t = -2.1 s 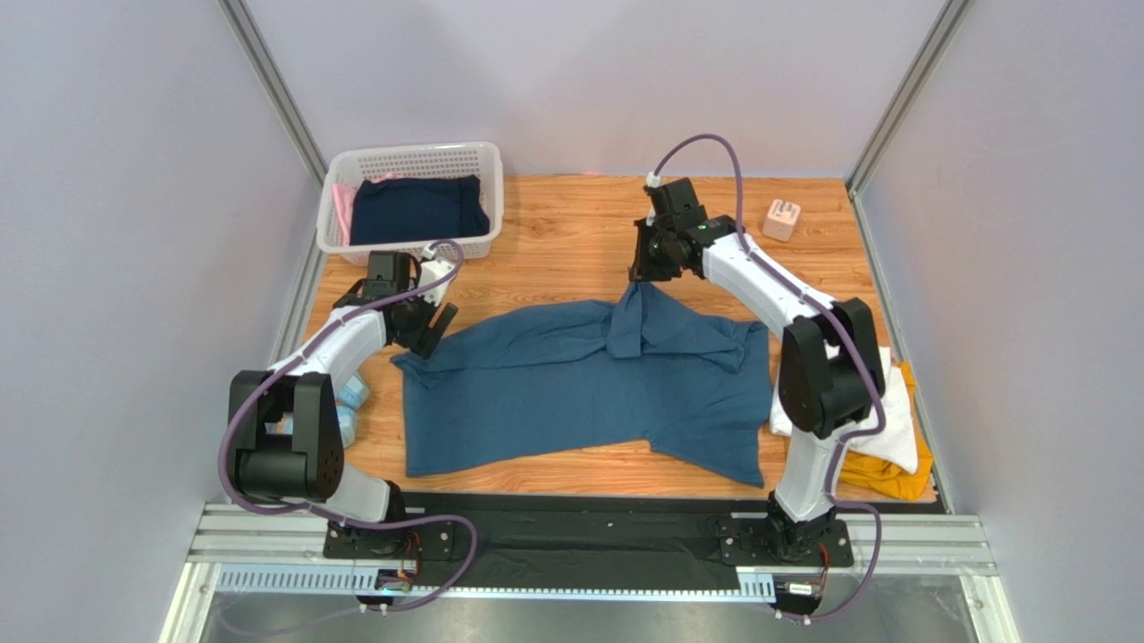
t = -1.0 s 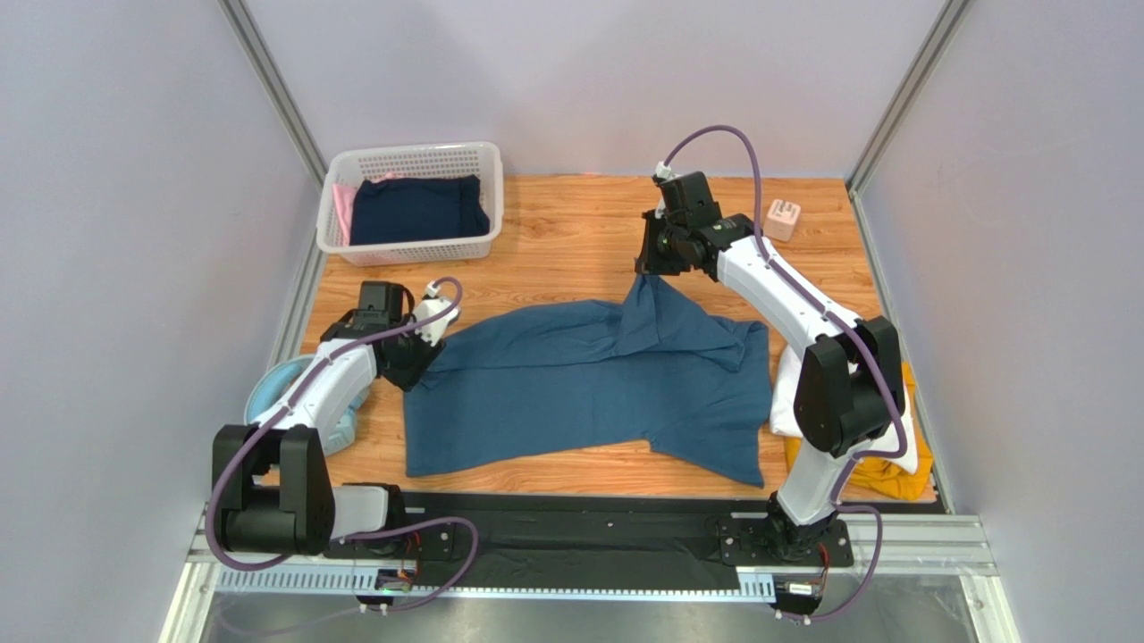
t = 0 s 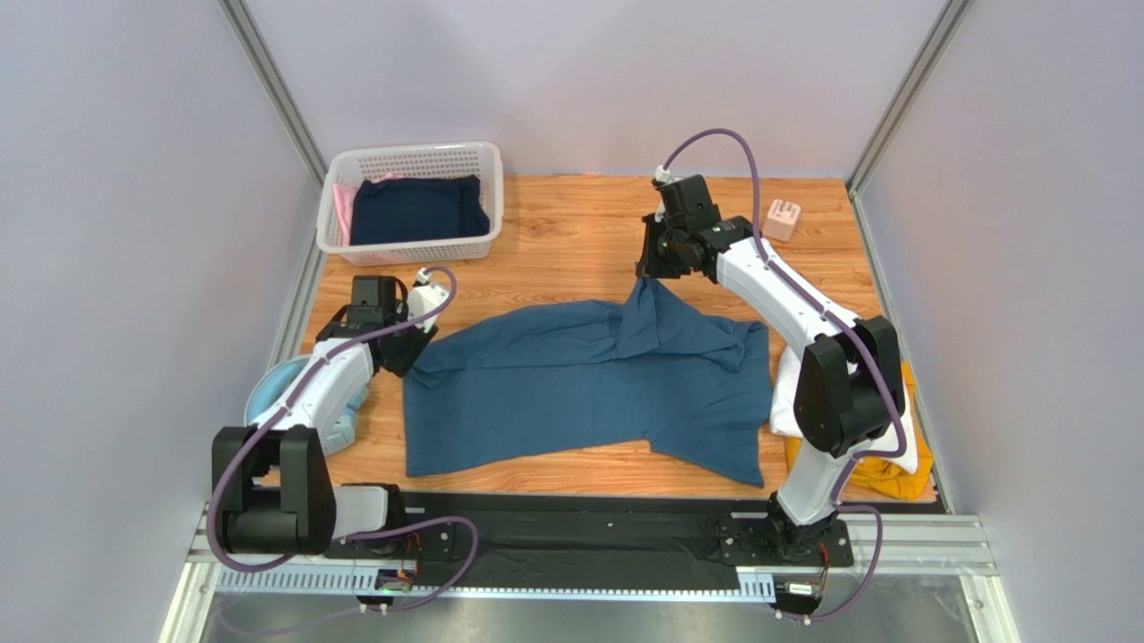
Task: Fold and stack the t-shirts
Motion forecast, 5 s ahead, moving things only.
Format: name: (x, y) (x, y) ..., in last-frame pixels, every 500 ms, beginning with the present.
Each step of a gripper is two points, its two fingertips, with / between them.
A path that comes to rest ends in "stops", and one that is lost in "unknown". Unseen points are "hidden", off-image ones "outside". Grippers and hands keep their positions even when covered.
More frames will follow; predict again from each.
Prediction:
blue t-shirt: (590, 382) (590, 382) (590, 382) (590, 382) (589, 379) (583, 359) (579, 351) (576, 347) (581, 369) stops
robot's left gripper: (392, 350)/(408, 362) (391, 354)/(401, 361) (385, 356)/(400, 367) (397, 369)/(402, 372) (393, 327)/(393, 327) (381, 264)/(381, 264) (388, 247)/(388, 247) (389, 255)/(389, 255) (390, 320)/(390, 320) (384, 334)/(410, 361) (452, 272)/(477, 301)
robot's right gripper: (642, 273)/(642, 273) (642, 273)/(642, 273) (642, 273)/(642, 273) (643, 273)/(643, 273) (653, 264)/(653, 264) (695, 197)/(695, 197) (697, 184)/(698, 184) (699, 204)/(699, 204) (703, 272)/(703, 272) (700, 360)/(707, 361) (691, 290)/(702, 292)

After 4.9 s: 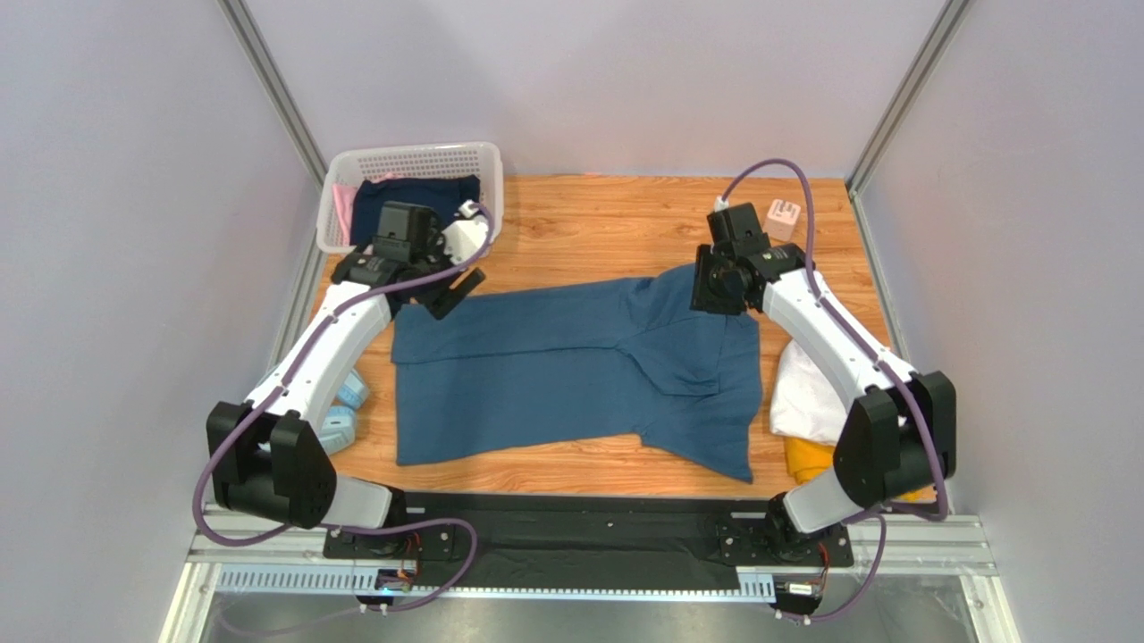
robot's left gripper: (425, 269)/(453, 301) (463, 297)/(485, 320) (434, 312)/(457, 331) (429, 319)/(451, 337) (412, 321)/(435, 338) (414, 319)/(437, 336) (417, 317)/(440, 333) (417, 317)/(439, 334) (414, 311)/(437, 328) (418, 309)/(441, 327) (496, 317)/(513, 342)
robot's right gripper: (695, 307)/(709, 309) (696, 283)/(701, 285) (721, 288)/(722, 288) (738, 290)/(743, 294) (649, 273)/(673, 272) (658, 379)/(675, 372) (649, 396)/(663, 389) (656, 388)/(667, 383) (656, 382)/(656, 382) (658, 373)/(686, 367) (688, 341)/(725, 344)

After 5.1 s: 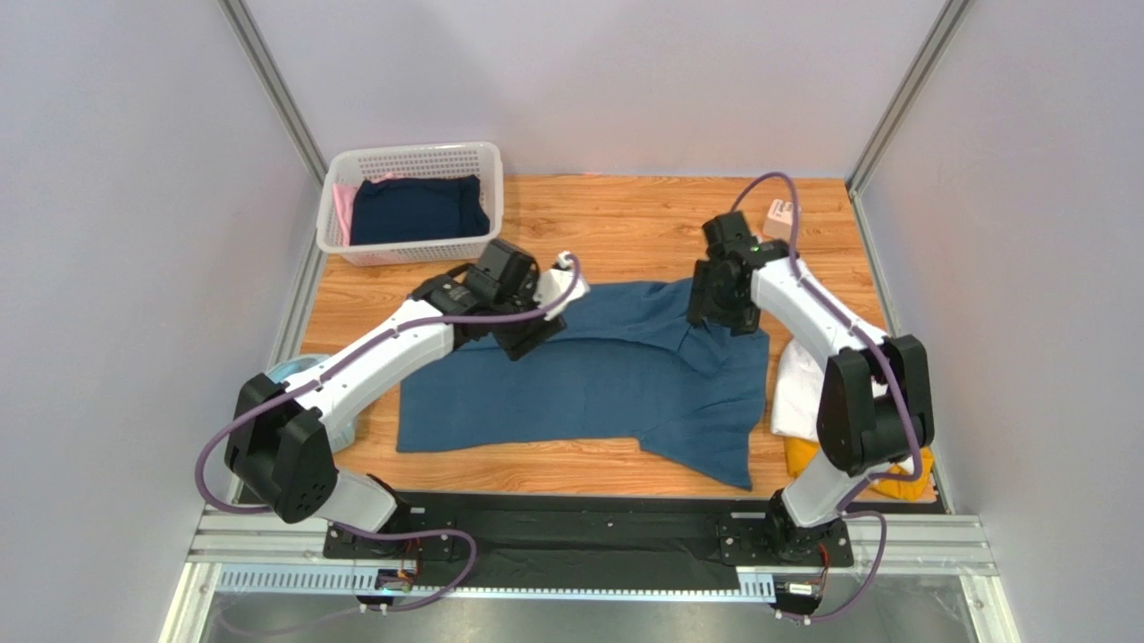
robot's left gripper: (519, 317)/(534, 344) (582, 332)/(592, 359) (658, 338)/(663, 370) (662, 312)/(668, 351) (662, 320)/(667, 357) (661, 322)/(663, 331) (653, 327)/(659, 352) (663, 337)/(668, 363) (662, 326)/(667, 348) (669, 314)/(674, 335) (659, 326)/(664, 347)
robot's right gripper: (695, 326)/(730, 332) (677, 314)/(706, 325) (685, 300)/(710, 311) stops

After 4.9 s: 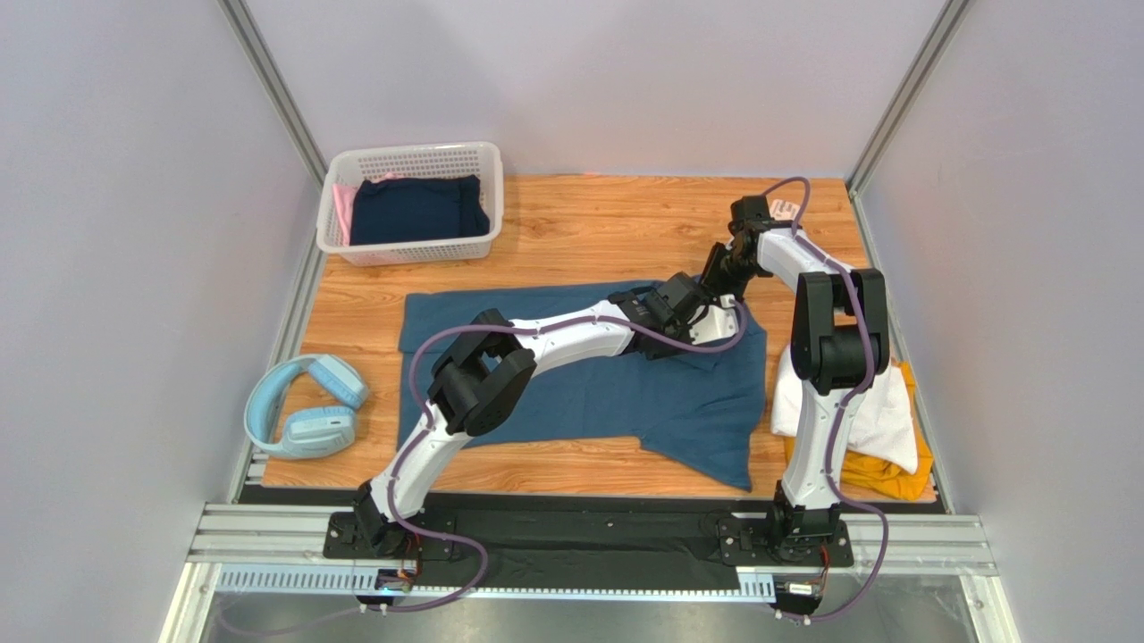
robot's left gripper: (659, 324)/(664, 346) (656, 316)/(661, 338) (662, 338)/(667, 360) (664, 327)/(670, 349) (650, 318)/(657, 339) (640, 299)/(647, 320) (673, 337)/(678, 359) (659, 331)/(666, 352) (666, 347)/(673, 368) (672, 336)/(677, 350) (663, 355)/(669, 371)

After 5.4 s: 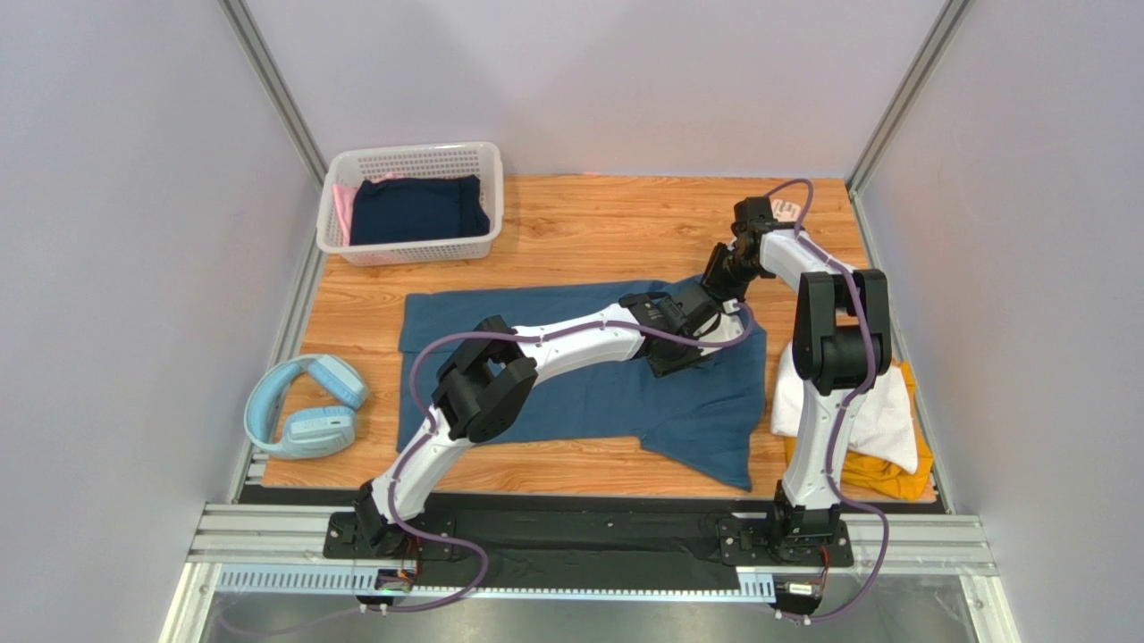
robot's left gripper: (662, 352)/(669, 369) (665, 338)/(672, 355) (663, 336)/(670, 352) (663, 342)/(669, 356) (665, 345)/(668, 351) (666, 345)/(666, 345) (660, 348)/(660, 348) (660, 350)/(660, 350) (643, 381)/(643, 381) (625, 405)/(625, 405) (541, 315)/(548, 328)

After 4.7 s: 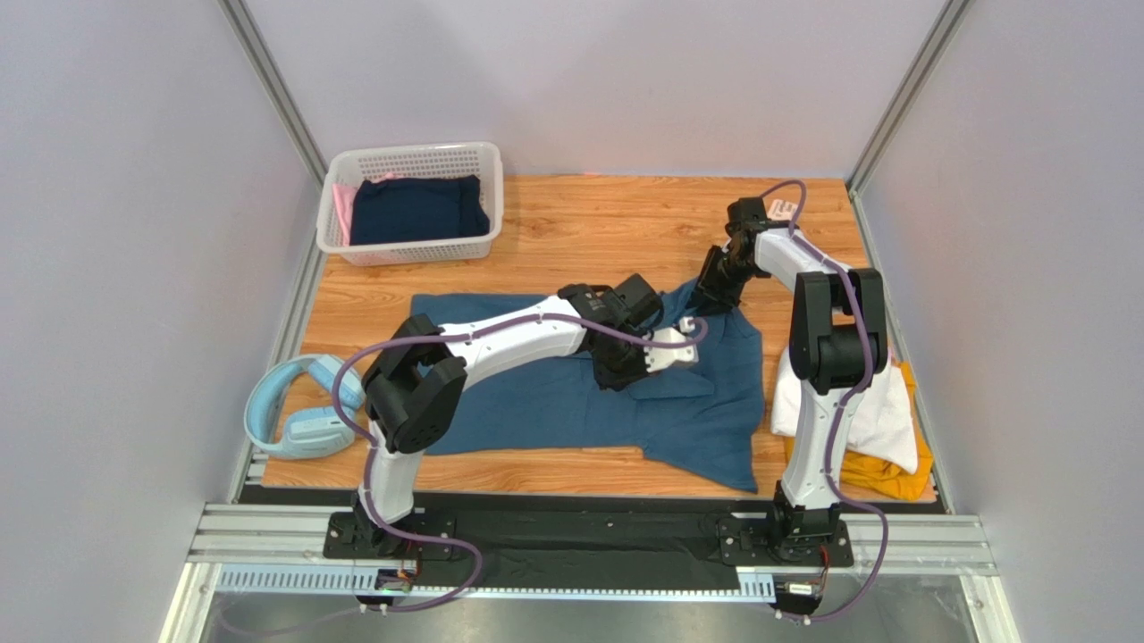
blue t-shirt: (592, 375) (593, 372) (608, 364) (614, 359) (605, 359) (594, 357) stops
robot's left gripper: (620, 386)/(620, 388) (497, 329)/(509, 345) (449, 357)/(461, 367) (445, 333)/(454, 339) (467, 306)/(477, 312) (453, 320)/(462, 325) (438, 309)/(448, 314) (433, 277)/(448, 286) (408, 414)/(420, 426) (408, 404)/(420, 415) (405, 395)/(417, 405)
robot's right gripper: (691, 307)/(702, 313) (702, 305)/(713, 311) (717, 300)/(728, 308) (721, 295)/(732, 303) (711, 295)/(721, 302) (700, 297)/(711, 304) (696, 287)/(712, 298) (680, 266)/(709, 276) (657, 451)/(687, 444) (662, 457)/(692, 450) (682, 457)/(709, 453)

